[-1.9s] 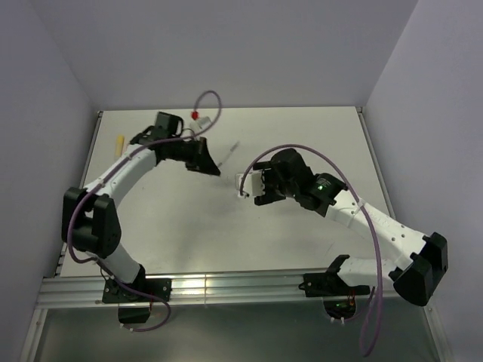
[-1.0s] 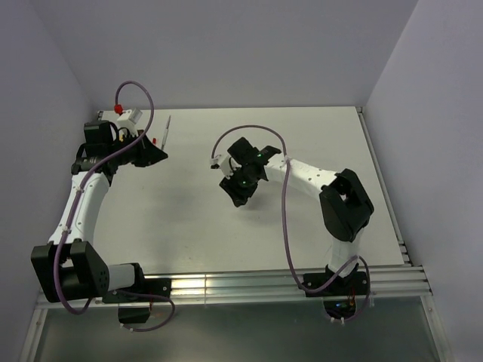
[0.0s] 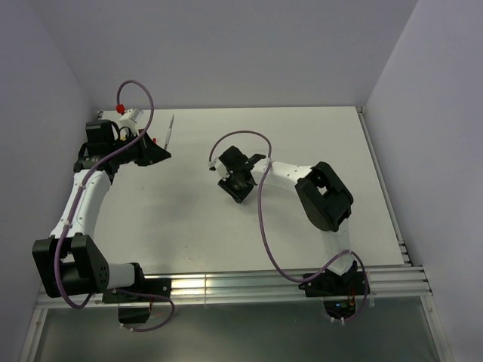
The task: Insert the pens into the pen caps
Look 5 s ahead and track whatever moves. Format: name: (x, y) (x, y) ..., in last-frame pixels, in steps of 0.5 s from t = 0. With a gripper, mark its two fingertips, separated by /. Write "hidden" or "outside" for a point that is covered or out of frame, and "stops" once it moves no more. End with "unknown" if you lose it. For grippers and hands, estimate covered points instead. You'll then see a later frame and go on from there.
thin white pen: (169, 134) (173, 141) (211, 183) (222, 192) (228, 180) (229, 179) (229, 179) (229, 180) (230, 182) (230, 188) (231, 194)
clear pen cap: hidden hidden hidden (253, 167) (251, 162) (249, 163) (250, 162) (250, 162) (247, 166) (245, 173) (244, 179)
robot's left gripper: (169, 154)/(169, 154) (171, 160)/(171, 160) (199, 198)/(199, 198) (209, 211)/(209, 211) (214, 201)/(214, 201) (214, 199)/(214, 200) (214, 200)/(214, 200) (215, 201)/(215, 201) (216, 201)/(216, 201) (217, 204)/(217, 204) (222, 212)/(222, 212)
robot's right gripper: (236, 202)/(241, 197) (240, 199)/(240, 199) (261, 152)/(261, 152) (255, 166)/(255, 166) (252, 161)/(252, 161) (250, 161)/(250, 161) (251, 161)/(251, 161) (251, 161)/(251, 161) (249, 164)/(249, 164) (247, 169)/(247, 169) (245, 178)/(245, 178)

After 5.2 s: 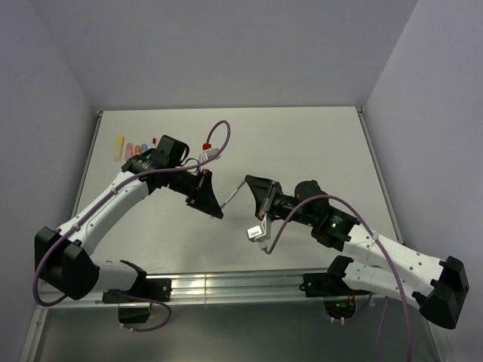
thin white pen: (232, 196) (232, 197) (234, 195) (218, 174) (188, 155) (166, 150) stops
clear pen cap: (244, 181) (244, 182) (246, 180) (227, 158) (193, 143) (169, 140) (173, 143) hidden hidden hidden hidden
robot's left gripper: (223, 215)/(223, 215) (225, 215)/(225, 215) (226, 215)/(226, 215) (214, 187)/(214, 187) (171, 173)/(172, 173) (161, 164)/(163, 164) (160, 160)/(163, 160) (162, 159)/(170, 159) (166, 151)/(175, 151) (169, 153)/(175, 153) (169, 149)/(171, 149)
robot's right gripper: (244, 180)/(244, 180) (244, 180)/(244, 180) (246, 182)/(246, 182) (241, 198)/(237, 188) (276, 158)/(288, 133) (288, 158)/(306, 137) (286, 155)/(304, 134) stops

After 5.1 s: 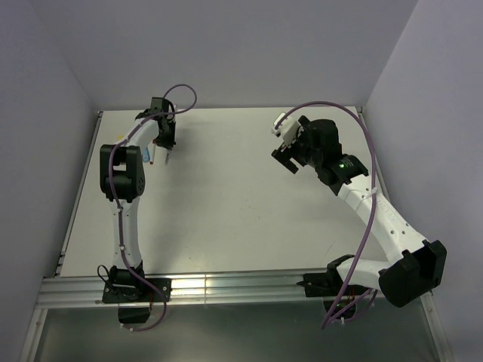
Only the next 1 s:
thin white pen: (168, 151) (162, 149) (159, 148)
robot's left gripper: (168, 148)/(170, 148) (156, 143)/(161, 144) (153, 143)/(162, 144)

